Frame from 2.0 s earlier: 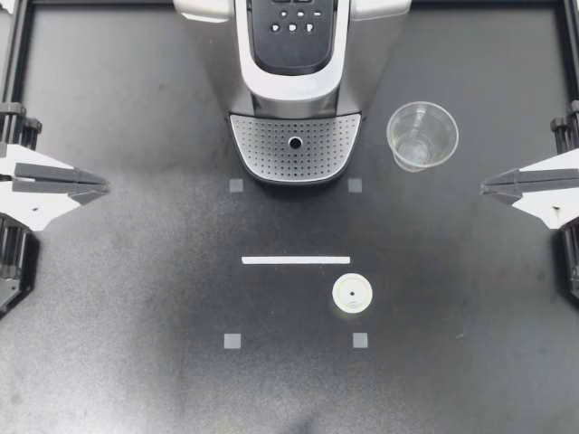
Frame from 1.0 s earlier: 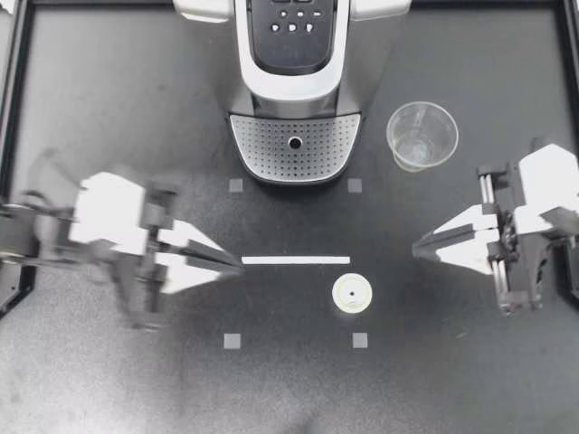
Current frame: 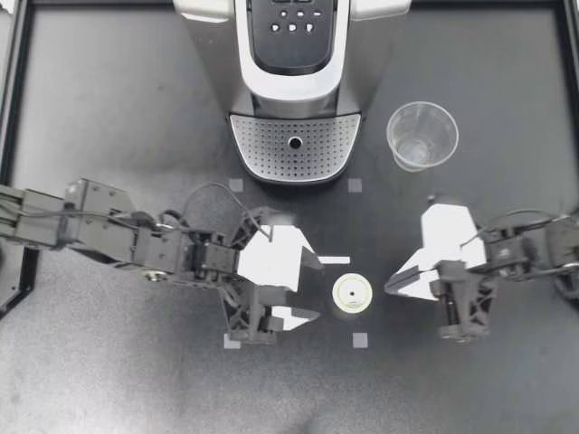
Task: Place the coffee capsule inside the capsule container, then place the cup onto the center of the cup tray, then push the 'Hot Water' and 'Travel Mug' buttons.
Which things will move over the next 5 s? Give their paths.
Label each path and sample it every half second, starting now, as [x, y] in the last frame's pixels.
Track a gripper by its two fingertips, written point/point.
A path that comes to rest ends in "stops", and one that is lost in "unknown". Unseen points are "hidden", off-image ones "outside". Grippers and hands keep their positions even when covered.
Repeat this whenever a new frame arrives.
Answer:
white coffee capsule: [352, 294] [352, 294] [352, 294] [352, 294] [352, 294] [333, 289] [309, 284] [283, 277] [266, 273] [269, 272] [271, 271]
robot's left gripper: [326, 264]/[320, 325] [335, 267]/[328, 328] [347, 266]/[341, 326] [357, 267]/[351, 328] [363, 268]/[358, 328] [364, 276]/[360, 321] [337, 268]/[334, 314] [284, 257]/[281, 304] [270, 252]/[266, 300] [274, 250]/[270, 299] [277, 249]/[272, 298]
robot's right gripper: [391, 289]/[391, 286] [381, 293]/[381, 290] [380, 293]/[380, 290] [378, 293]/[378, 291] [377, 293]/[377, 291] [375, 293]/[375, 291] [366, 280]/[366, 277] [323, 164]/[324, 162] [311, 114]/[312, 111] [321, 95]/[322, 93] [336, 46]/[337, 44]

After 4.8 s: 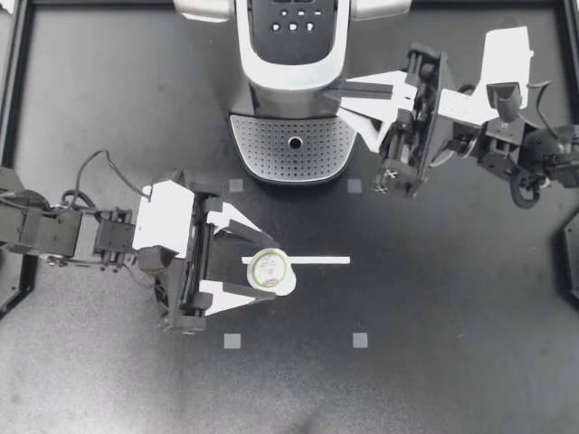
white coffee capsule: [271, 271] [271, 271] [274, 271] [280, 265] [277, 217] [267, 144] [278, 115] [286, 95] [291, 88] [292, 80] [292, 80]
silver and black coffee machine lid: [292, 42] [292, 37] [293, 27] [293, 17] stops
robot's left gripper: [277, 249]/[272, 298] [277, 249]/[272, 298] [279, 248]/[275, 297] [284, 245]/[278, 296] [286, 192]/[275, 253] [271, 90]/[260, 148] [294, 93]/[278, 143] [300, 77]/[283, 125] [309, 55]/[289, 123] [305, 69]/[291, 142] [247, 184]/[236, 256]
robot's right gripper: [326, 82]/[327, 79] [342, 5]/[343, 2] outside outside outside outside outside outside outside outside outside

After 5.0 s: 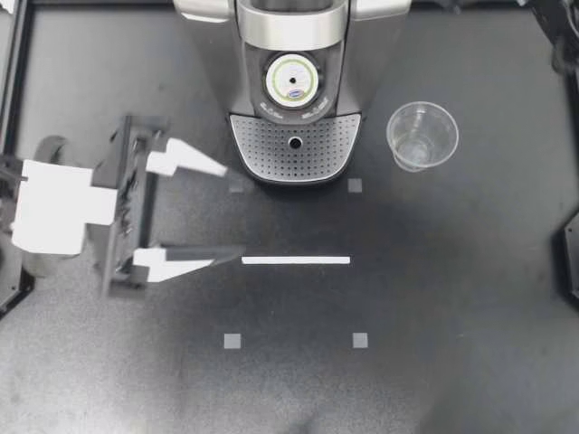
silver and black coffee machine lid: [293, 16] [293, 16] [293, 20] [292, 35] [291, 36] [292, 40] [292, 44] stops
robot's left gripper: [247, 184]/[236, 256] [218, 246]/[210, 278] [208, 238]/[200, 271] [200, 237]/[192, 269] [201, 237]/[193, 270] [203, 237]/[195, 269] [203, 239]/[194, 271] [200, 207]/[196, 236] [199, 208]/[195, 237] stops
robot's right gripper: outside outside outside outside outside [330, 31]/[332, 29] [432, 91]/[433, 90] [504, 111]/[505, 111] [484, 125]/[500, 128] [470, 123]/[490, 129] [453, 131]/[474, 135]

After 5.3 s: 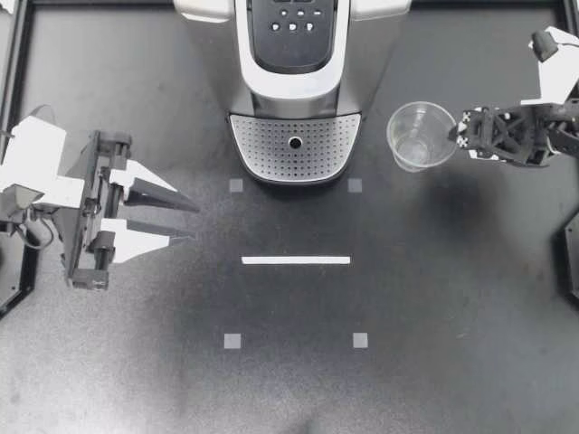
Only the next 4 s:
clear plastic cup: [422, 137] [404, 143] [379, 146] [330, 138] [313, 133] [305, 130] [302, 130] stops
robot's left gripper: [197, 211]/[193, 239] [197, 211]/[193, 239] [196, 211]/[192, 239] [194, 211]/[190, 239] [194, 211]/[189, 239] [194, 211]/[189, 239] [189, 216]/[184, 244] [180, 215]/[174, 244] [181, 215]/[175, 243]
robot's right gripper: [451, 134]/[470, 138] [452, 137]/[454, 138] [418, 140]/[420, 141] [367, 131]/[368, 132] [352, 127]/[353, 127] [345, 125]/[346, 125] [339, 123]/[340, 124] [330, 120]/[347, 126] [351, 119]/[368, 125]

